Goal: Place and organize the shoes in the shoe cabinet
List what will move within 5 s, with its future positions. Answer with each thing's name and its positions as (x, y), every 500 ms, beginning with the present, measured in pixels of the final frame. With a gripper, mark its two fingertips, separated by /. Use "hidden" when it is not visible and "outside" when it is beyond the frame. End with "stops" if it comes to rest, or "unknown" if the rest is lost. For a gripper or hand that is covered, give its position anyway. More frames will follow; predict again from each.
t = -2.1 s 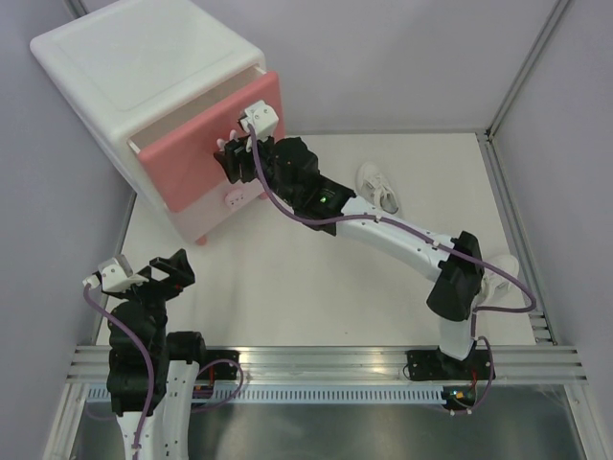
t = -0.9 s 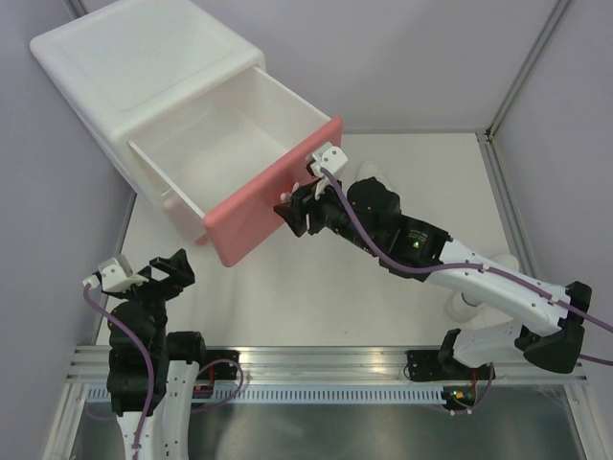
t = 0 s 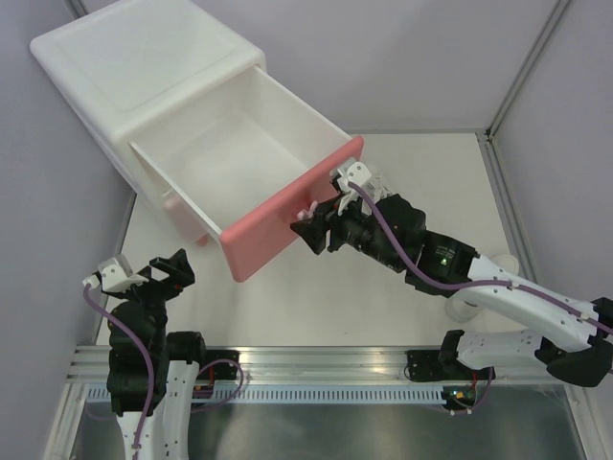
white sneaker: (378, 196) (378, 196) (378, 196) (378, 196) (378, 196) (378, 196) (378, 196) (385, 197) (402, 167) (421, 119) (386, 91)
robot's right gripper: (293, 223)/(311, 208) (300, 231)/(321, 212) (327, 236)/(360, 216) (377, 220)/(416, 216) (401, 212)/(428, 217) (393, 198)/(412, 205) (389, 210)/(402, 215) (399, 213)/(399, 213) (419, 193)/(419, 193) (440, 145)/(440, 145) (414, 116)/(414, 116)

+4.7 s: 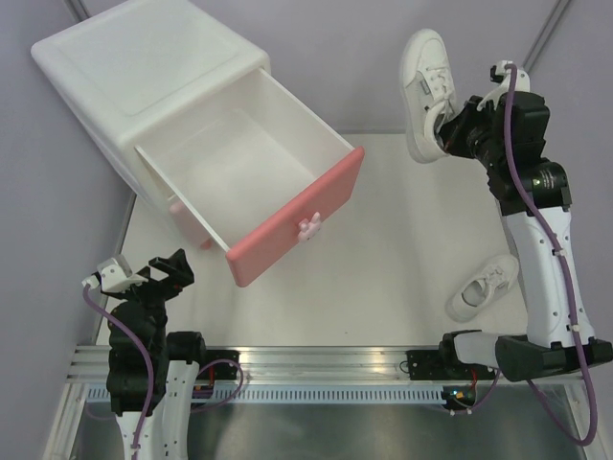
white sneaker: (428, 96) (356, 87) (285, 117) (237, 144) (232, 155) (229, 158) (228, 162) (228, 167) (228, 174) (231, 189) (231, 189)
robot's right gripper: (443, 129)/(443, 129) (383, 119)/(383, 119) (303, 138)/(303, 138) (271, 169)/(271, 169) (265, 173)/(265, 173) (261, 176)/(261, 176) (264, 181)/(264, 181) (260, 183)/(260, 183) (252, 182)/(258, 180) (241, 181)/(262, 175) (238, 171)/(275, 159)

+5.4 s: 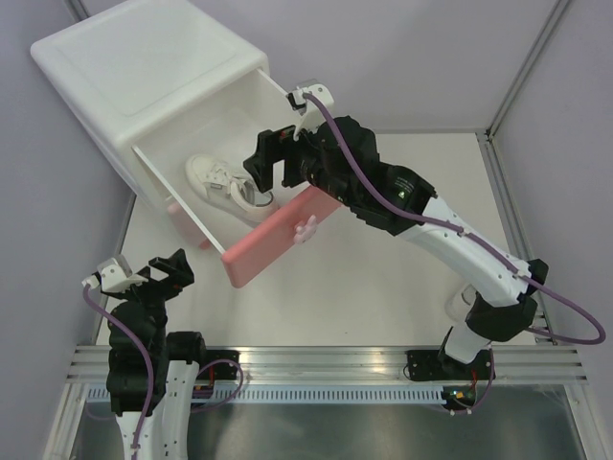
white sneaker: (483, 287) (483, 287) (483, 287) (483, 287) (483, 287) (483, 287) (483, 287) (483, 287) (483, 286) (483, 277) (486, 234)
robot's right gripper: (246, 162)/(284, 146) (284, 145)/(325, 132) (332, 151)/(373, 147) (412, 166)/(454, 176) (452, 225)/(485, 244) (464, 264)/(490, 290) (466, 270)/(485, 295) (468, 260)/(487, 284) (464, 264)/(480, 285) (477, 278)/(478, 279) (483, 228)/(483, 228)

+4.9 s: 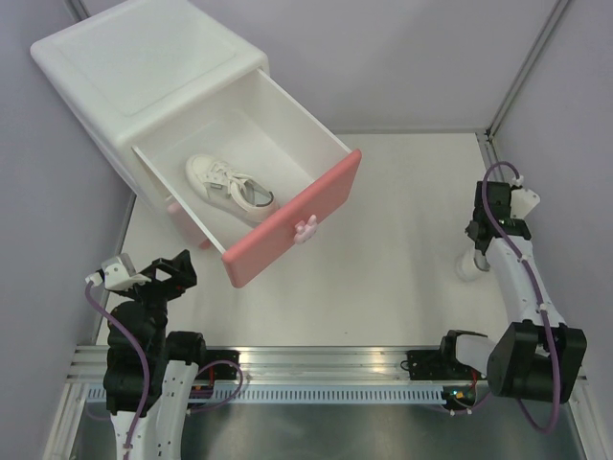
white sneaker: (487, 243) (462, 158) (392, 93) (298, 97) (246, 115) (233, 145) (239, 156) (245, 159) (249, 159) stops
robot's right gripper: (484, 237)/(484, 237) (472, 154)/(472, 154) (390, 100)/(390, 100) (317, 108)/(317, 108) (266, 122)/(266, 122) (243, 165)/(243, 165) (251, 153)/(251, 153) (253, 157)/(253, 157) (255, 160)/(255, 160) (260, 160)/(260, 160) (261, 160)/(261, 160)

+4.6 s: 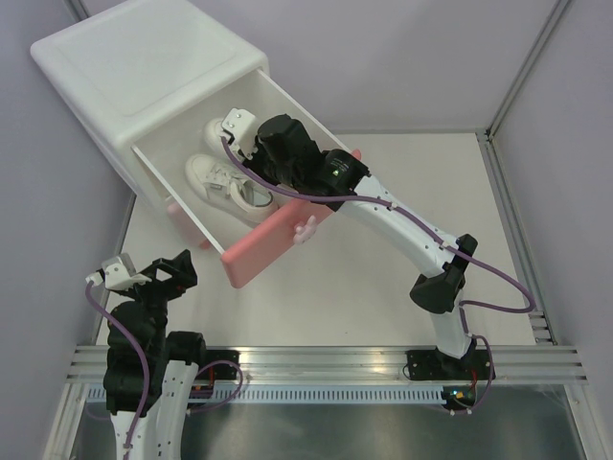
white sneaker: (252, 159) (252, 159) (253, 159) (255, 159) (259, 158) (260, 158) (259, 159) (259, 160) (260, 164) stops
robot's right gripper: (260, 160)/(260, 160) (261, 159)/(261, 159) (262, 159)/(262, 159) (262, 160)/(262, 160) (266, 160)/(266, 160) (266, 161)/(266, 161) (264, 163)/(264, 163) (263, 164)/(263, 164) (261, 167)/(266, 162) (255, 171)/(268, 156) (248, 170)/(273, 143)

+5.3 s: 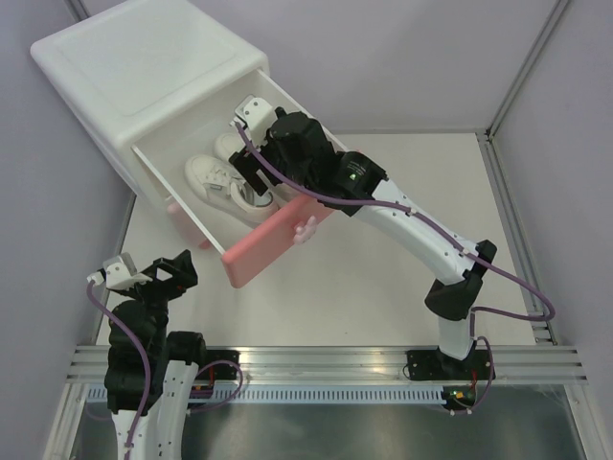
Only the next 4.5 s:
pink-fronted drawer: (248, 179) (248, 179) (248, 179) (248, 179) (248, 179) (248, 179) (248, 179) (248, 179) (242, 174) (227, 160)
white sneaker: (231, 189) (231, 189) (231, 189) (231, 189) (231, 189) (231, 189) (231, 189) (231, 189) (226, 185) (215, 174)
white sneaker: (263, 167) (263, 167) (263, 167) (263, 167) (263, 167) (263, 167) (263, 167) (263, 167) (259, 162) (249, 151)
robot's right gripper: (246, 171)/(272, 142) (246, 167)/(274, 136) (254, 162)/(283, 130) (283, 179)/(312, 147) (316, 226)/(340, 192) (310, 253)/(332, 223) (294, 251)/(314, 223) (294, 238)/(311, 220) (291, 233)/(307, 215) (274, 217)/(291, 200)

